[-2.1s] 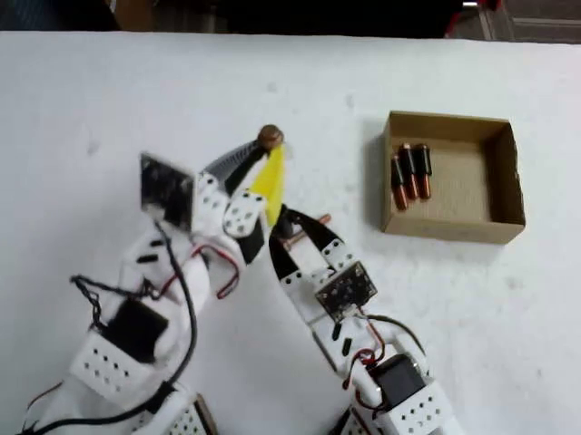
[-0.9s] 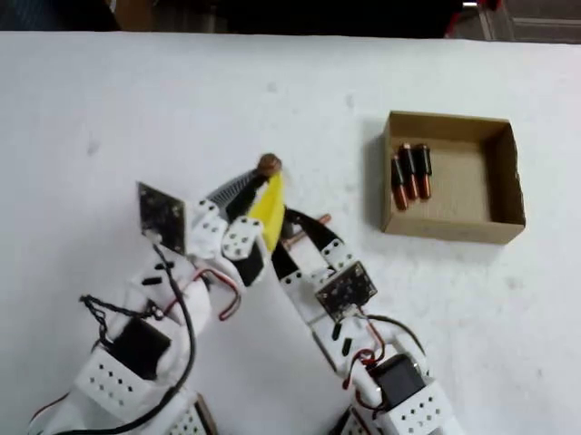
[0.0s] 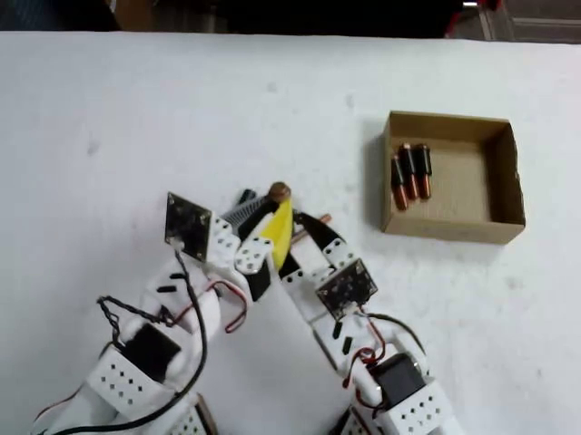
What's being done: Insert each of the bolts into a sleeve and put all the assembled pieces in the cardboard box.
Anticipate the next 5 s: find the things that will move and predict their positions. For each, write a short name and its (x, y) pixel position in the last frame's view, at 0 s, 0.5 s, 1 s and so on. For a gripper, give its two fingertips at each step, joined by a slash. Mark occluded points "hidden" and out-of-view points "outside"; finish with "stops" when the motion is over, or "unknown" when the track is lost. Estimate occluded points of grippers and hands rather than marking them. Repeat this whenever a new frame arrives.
copper bolt: (282, 205) (283, 217) (284, 224) (285, 225) (287, 224) (289, 223) (290, 223) (311, 223) (338, 222) (398, 208) (433, 177)
black sleeve: hidden hidden (284, 226) (285, 227) (287, 227) (289, 225) (290, 225) (311, 225) (338, 225) (397, 213) (432, 179)
left gripper: (272, 195)/(290, 198) (259, 185)/(299, 195) (238, 174)/(292, 187) (184, 167)/(221, 174) (138, 175)/(143, 176) (148, 196)/(152, 197) (159, 225)/(165, 225) (164, 246)/(170, 246) (167, 264)/(172, 265) stops
right gripper: (274, 223)/(292, 212) (273, 224)/(291, 212) (272, 223)/(290, 212) (273, 223)/(292, 212) (275, 223)/(294, 212) (278, 222)/(297, 211) (279, 221)/(298, 210) (300, 221)/(319, 211) (326, 220)/(346, 213) (384, 209)/(405, 205) (423, 178)/(442, 176)

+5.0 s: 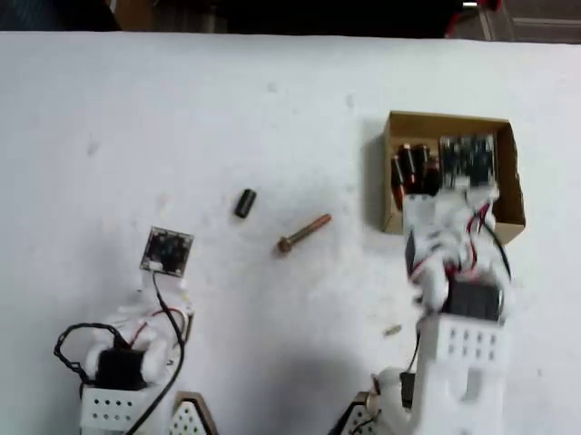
black sleeve: (432, 179) hidden hidden hidden hidden (436, 160) hidden (436, 160) stops
left gripper: (169, 265)/(174, 266) (169, 265)/(174, 266) (169, 265)/(174, 266) (169, 265)/(174, 266) (169, 265)/(174, 266) (169, 265)/(174, 266) (167, 264)/(172, 265) (162, 264)/(167, 265) (157, 264)/(163, 265) (152, 264)/(158, 265) (149, 264)/(154, 265)
right gripper: (423, 178)/(442, 176) (427, 172)/(445, 172) (429, 165)/(447, 167) (427, 161)/(448, 163) (427, 158)/(452, 160) (411, 149)/(436, 149) (348, 159)/(372, 154) (272, 189)/(295, 182) (258, 193)/(283, 188) (244, 198)/(270, 194) (234, 202)/(258, 200)

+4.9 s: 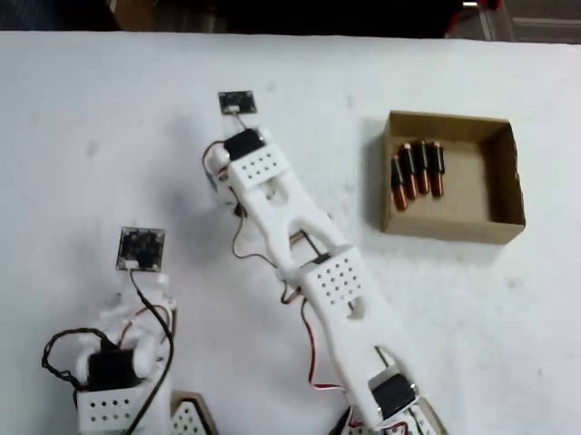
black sleeve: (245, 203) (249, 200) (259, 187) (267, 178) hidden hidden hidden hidden hidden hidden hidden
right gripper: (232, 202)/(260, 199) (241, 196)/(258, 196) (250, 184)/(269, 182) (272, 188)/(292, 183) (311, 217)/(331, 211) (331, 241)/(349, 235) (337, 263)/(355, 257) (338, 268)/(355, 261) (336, 270)/(354, 262) (335, 273)/(351, 265) (334, 274)/(350, 266)

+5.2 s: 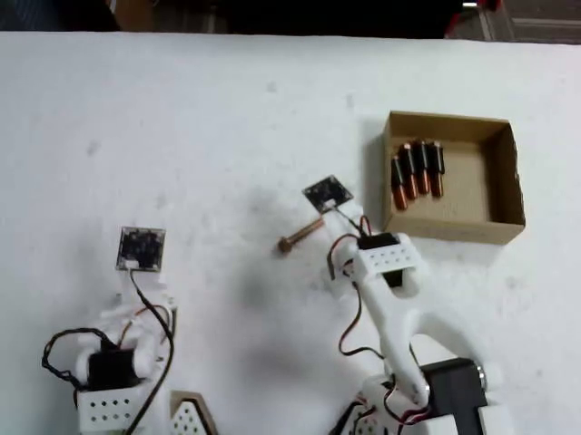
black sleeve: hidden hidden (348, 238) (350, 241) (352, 244) (351, 246) (351, 247) (356, 247) (362, 244) stops
left gripper: (149, 264)/(154, 265) (149, 264)/(154, 265) (149, 264)/(154, 265) (148, 260)/(154, 261) (138, 257)/(144, 258) (121, 244)/(126, 245) (141, 229)/(146, 231) (199, 243)/(204, 249) (246, 254)/(251, 272) (274, 236)/(284, 284) (290, 231)/(301, 279)
right gripper: (334, 274)/(350, 266) (336, 266)/(352, 258) (340, 243)/(359, 235) (342, 244)/(361, 236) (343, 246)/(362, 239) (342, 248)/(361, 240) (342, 250)/(361, 242) (346, 249)/(365, 242) (352, 246)/(371, 239) stops

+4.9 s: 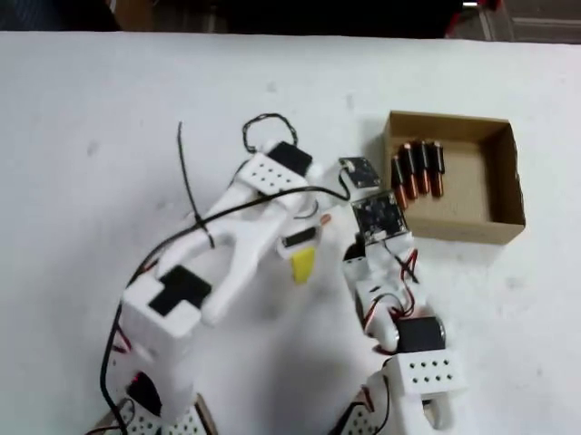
copper bolt: (303, 233) (303, 233) (303, 233) (300, 225) (289, 229) (271, 235) (230, 244) (211, 249) (207, 253) (205, 256) (207, 241)
left gripper: (290, 233)/(301, 283) (290, 223)/(299, 262) (290, 224)/(294, 255) (288, 226)/(291, 237) (278, 227)/(280, 238) (260, 229)/(261, 241) (212, 236)/(211, 247) (191, 241)/(189, 253) (187, 244)/(186, 257) (185, 247)/(182, 266) (182, 222)/(189, 230)

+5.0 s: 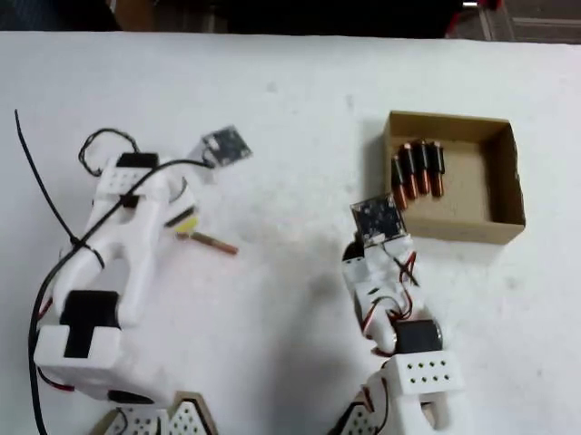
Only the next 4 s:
left gripper: (182, 222)/(189, 230) (185, 201)/(196, 206) (190, 207)/(201, 211) (195, 214)/(207, 217) (198, 219)/(211, 221) (198, 223)/(215, 225) (198, 228)/(218, 228) (194, 233)/(214, 229) (192, 239)/(220, 228)

